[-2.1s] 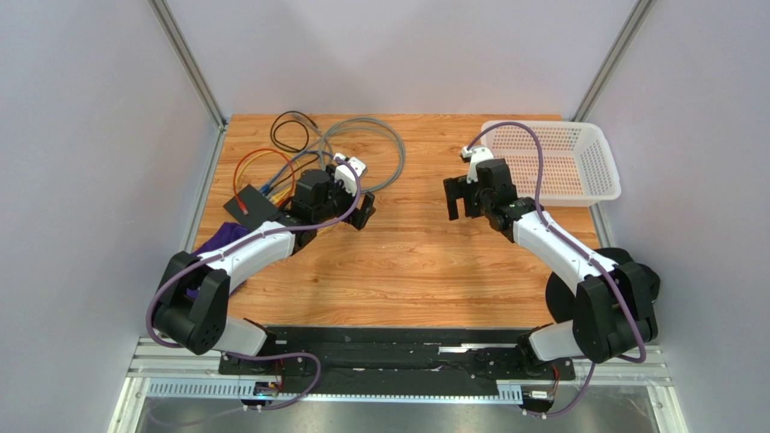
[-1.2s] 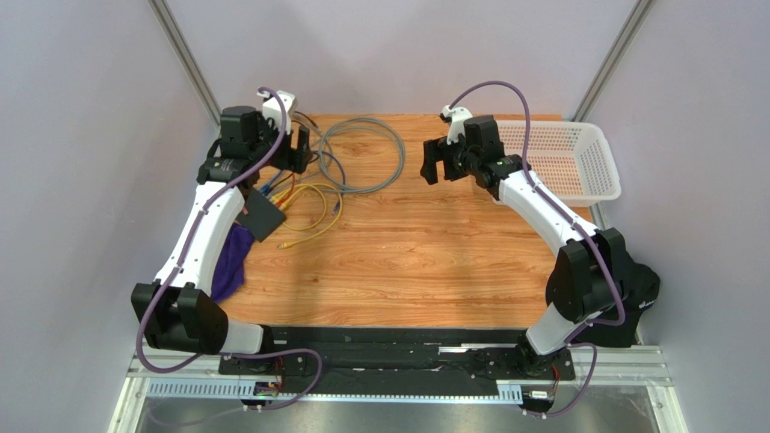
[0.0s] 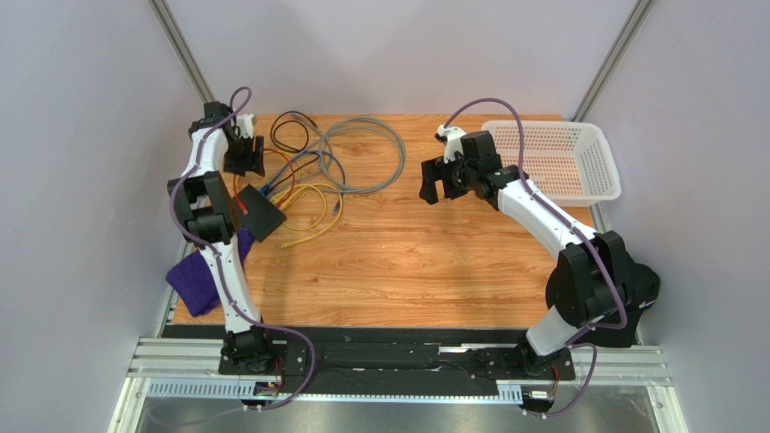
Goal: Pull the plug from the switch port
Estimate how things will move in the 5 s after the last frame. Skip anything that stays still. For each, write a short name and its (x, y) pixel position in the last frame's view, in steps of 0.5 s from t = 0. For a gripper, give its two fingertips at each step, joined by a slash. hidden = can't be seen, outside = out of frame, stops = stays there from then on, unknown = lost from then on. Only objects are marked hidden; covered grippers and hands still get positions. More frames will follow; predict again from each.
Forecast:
black network switch: (255, 212) (264, 220) (295, 238) (324, 243) stops
grey network cable: (349, 156) (351, 157) (367, 161) (376, 161) (377, 161) (377, 161) (377, 161) (377, 161) (379, 161) (397, 168) (406, 177)
blue network cable: (312, 176) (315, 178) (336, 185) (358, 186) (359, 186) (359, 186) (359, 186) (359, 186) (362, 188) (374, 196) (378, 202)
red network cable: (263, 177) (269, 182) (296, 196) (318, 202) (319, 202) (319, 202) (319, 202) (321, 202) (326, 201) (334, 203) (334, 207)
yellow network cable: (309, 213) (318, 216) (347, 224) (375, 226) (375, 226) (375, 226) (375, 226) (375, 226) (378, 226) (384, 237) (385, 246)
black cable: (292, 144) (295, 148) (309, 160) (326, 167) (326, 167) (326, 167) (326, 167) (326, 167) (327, 168) (343, 170) (352, 172)
robot's left gripper: (245, 175)/(263, 175) (249, 192)/(264, 193) (285, 206)/(296, 206) (302, 197)/(316, 198) (286, 256)/(286, 256) (287, 246)/(287, 246) (290, 253)/(290, 253) (298, 258)/(298, 258) (311, 260)/(311, 260) (320, 265)/(320, 265) (321, 270)/(321, 270)
robot's right gripper: (420, 195)/(446, 186) (421, 195)/(447, 185) (423, 205)/(449, 194) (412, 202)/(433, 190) (379, 225)/(390, 214) (368, 231)/(378, 221) (363, 229)/(374, 217) (357, 234)/(367, 221) (358, 237)/(367, 223) (361, 247)/(369, 232) (360, 257)/(369, 239)

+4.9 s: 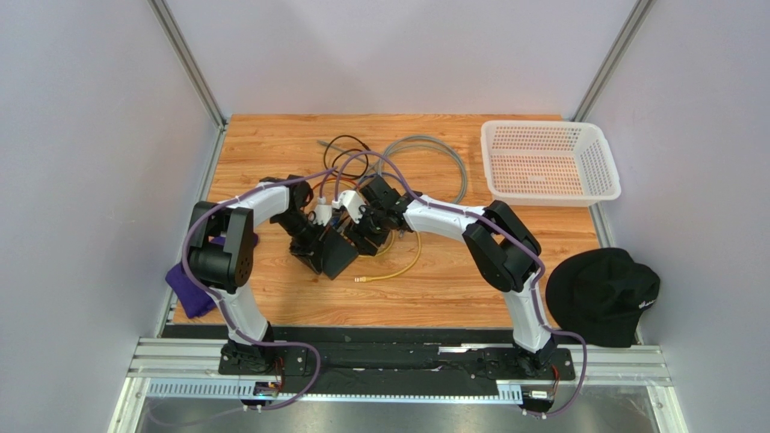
grey network cable: (405, 177) (408, 179) (408, 179) (410, 176) (412, 180) (421, 201) (423, 206) stops
blue network cable: (378, 202) (379, 203) (379, 203) (381, 202) (381, 202) (380, 213) (380, 213) (384, 217) stops
red network cable: (334, 207) (334, 208) (334, 208) (336, 208) (337, 208) (351, 204) stops
yellow network cable: (385, 245) (385, 248) (385, 248) (387, 248) (387, 248) (371, 244) stops
robot's left gripper: (321, 272)/(321, 272) (310, 225)/(315, 227) (293, 239)/(308, 236) (304, 241)/(318, 234) (311, 240)/(322, 234) (336, 230)/(343, 229) (324, 210)/(339, 212) (291, 238)/(309, 236) (316, 236)/(330, 235) (318, 233)/(334, 232) (293, 232)/(311, 228)
robot's right gripper: (360, 255)/(368, 238) (370, 241)/(379, 223) (369, 217)/(385, 198) (381, 218)/(398, 201) (397, 213)/(413, 197) (412, 251)/(421, 239) (398, 224)/(413, 205) (372, 224)/(387, 208) (381, 244)/(390, 232) (384, 258)/(395, 242) (375, 239)/(387, 219)

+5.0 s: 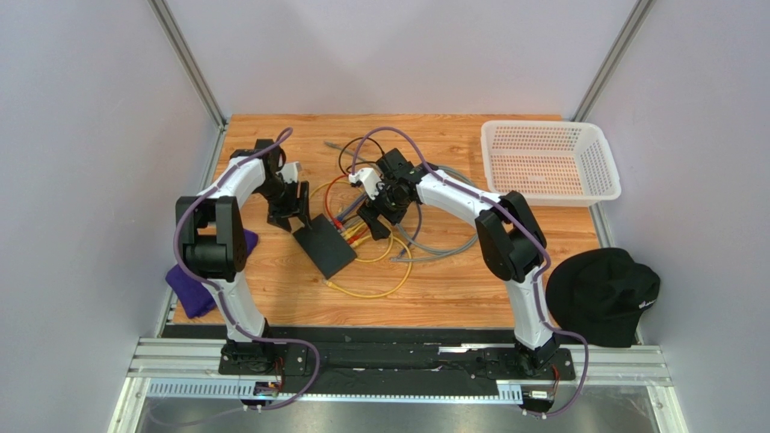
black network switch: (325, 247) (325, 247) (321, 250) (309, 261) (309, 261) (310, 260) (313, 257) (313, 257) (313, 257) (318, 258) (334, 259)
grey network cable: (423, 208) (423, 208) (426, 215) (424, 232) (426, 232) (426, 232) (426, 232) (426, 232) (426, 232) (431, 235) (446, 246)
blue network cable: (386, 218) (386, 218) (387, 222) (385, 233) (385, 233) (385, 232) (385, 230) (385, 230) (385, 230) (390, 232) (407, 241)
red network cable: (353, 208) (353, 208) (354, 212) (348, 225) (348, 226) (356, 226) (364, 221) (344, 221) (344, 221) (351, 224) (371, 232)
yellow network cable: (369, 250) (371, 249) (368, 258) (355, 272) (355, 272) (355, 270) (355, 267) (355, 267) (355, 267) (359, 269) (372, 277)
black cable: (365, 174) (365, 174) (368, 182) (366, 200) (367, 202) (368, 202) (370, 201) (370, 198) (374, 192) (379, 194) (391, 201)
robot's left gripper: (292, 230)/(311, 227) (305, 235)/(322, 229) (309, 230)/(325, 225) (280, 238)/(298, 230) (284, 247)/(299, 241) (286, 247)/(299, 242) (289, 249)/(302, 244) (288, 251)/(302, 245) (285, 254)/(301, 248) (291, 252)/(303, 248) (315, 247)/(325, 246)
robot's right gripper: (375, 239)/(388, 219) (383, 241)/(386, 236) (382, 256)/(384, 250) (383, 275)/(389, 247) (356, 230)/(362, 212) (353, 215)/(364, 203) (366, 198)/(382, 184) (330, 219)/(337, 206) (324, 228)/(332, 217) (324, 235)/(330, 229) (345, 240)/(352, 237)

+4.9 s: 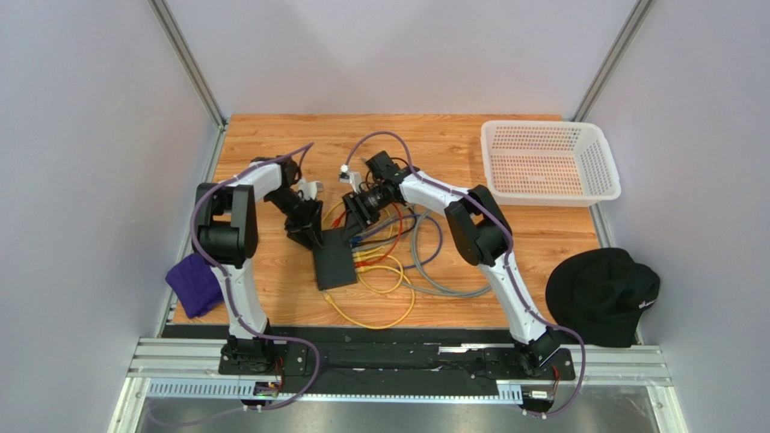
grey network cable: (445, 244) (449, 250) (449, 250) (449, 250) (449, 250) (449, 250) (449, 250) (449, 250) (451, 252) (458, 257) (463, 260)
blue network cable: (407, 241) (409, 244) (409, 244) (409, 244) (409, 244) (409, 244) (409, 244) (409, 244) (412, 247) (418, 251) (422, 253)
red network cable: (371, 232) (373, 233) (373, 233) (373, 233) (373, 233) (374, 234) (374, 235) (375, 235) (377, 237) (384, 237) (389, 237)
black cable: (390, 200) (395, 204) (398, 206) (397, 205) (396, 204) (396, 205) (397, 206) (398, 208) (400, 211) (405, 213) (408, 213)
robot's left gripper: (313, 248)/(322, 246) (310, 234)/(323, 233) (333, 238)/(333, 238) (336, 243)/(336, 243) (336, 243)/(336, 243) (336, 244)/(336, 244) (336, 244)/(336, 244) (337, 244)/(337, 244) (337, 244)/(337, 244) (337, 244)/(337, 244) (345, 244)/(345, 244)
robot's right gripper: (343, 240)/(350, 236) (348, 236)/(356, 235) (355, 233)/(362, 232) (353, 235)/(359, 235) (351, 237)/(356, 237) (351, 239)/(354, 238) (352, 239)/(355, 238) (354, 239)/(355, 239) (358, 238)/(358, 238) (367, 240)/(367, 240) (369, 239)/(369, 239)

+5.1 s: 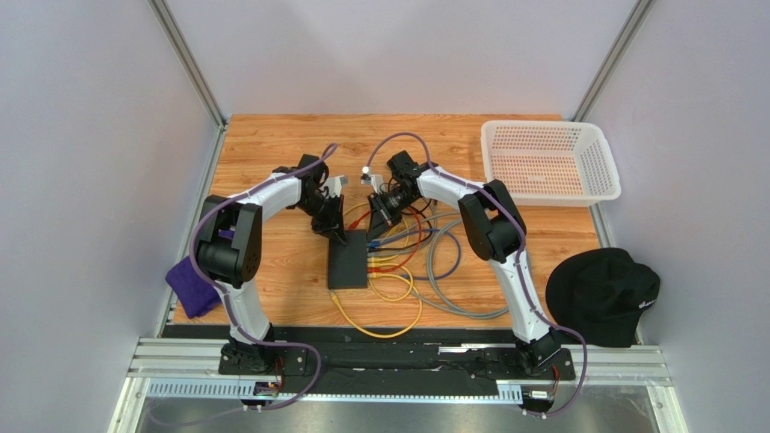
grey network cable: (463, 261) (467, 263) (473, 270) (477, 272) (478, 272) (481, 272) stops
red network cable: (390, 237) (395, 236) (403, 235) (411, 230) (407, 232) (404, 233) (403, 231) (400, 226) stops
white plastic basket: (550, 162) (550, 162) (550, 162) (550, 162) (550, 162) (550, 162) (550, 159) (548, 148) (538, 153) stops
robot's left gripper: (347, 243)/(347, 243) (357, 247)/(357, 247) (359, 247)/(359, 247) (356, 241)/(356, 241) (353, 230)/(353, 230) (344, 231)/(344, 231) (340, 231)/(340, 231) (339, 229)/(340, 229) (328, 230)/(341, 229) (338, 239)/(346, 236) (340, 239)/(348, 237)
robot's right gripper: (371, 238)/(371, 238) (375, 236)/(375, 236) (392, 230)/(392, 230) (388, 213)/(393, 209) (444, 230)/(456, 215) (466, 238)/(479, 222) (518, 237)/(518, 237) (472, 208)/(486, 198) (389, 216)/(397, 208) (369, 231)/(376, 226) (367, 236)/(374, 232)

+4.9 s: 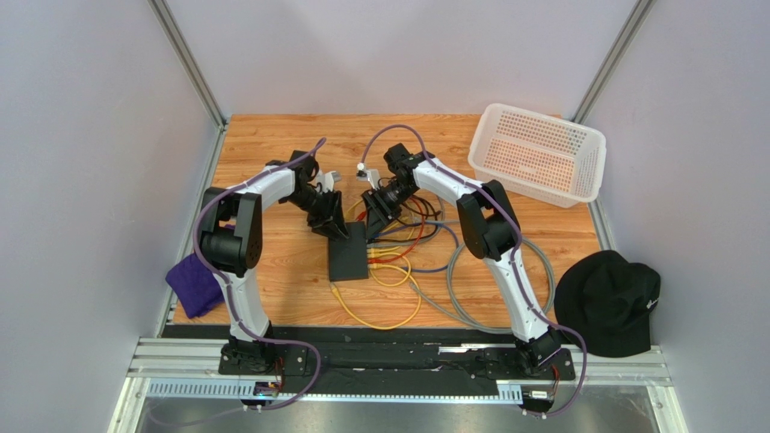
robot's right gripper: (368, 237)/(375, 232) (366, 236)/(372, 232) (367, 238)/(371, 235) (368, 238)/(370, 237) (368, 238)/(370, 237) (369, 238)/(370, 237) (370, 239)/(371, 238) (371, 238)/(372, 237) (379, 236)/(380, 236) (376, 225)/(380, 221) (413, 211)/(424, 200)

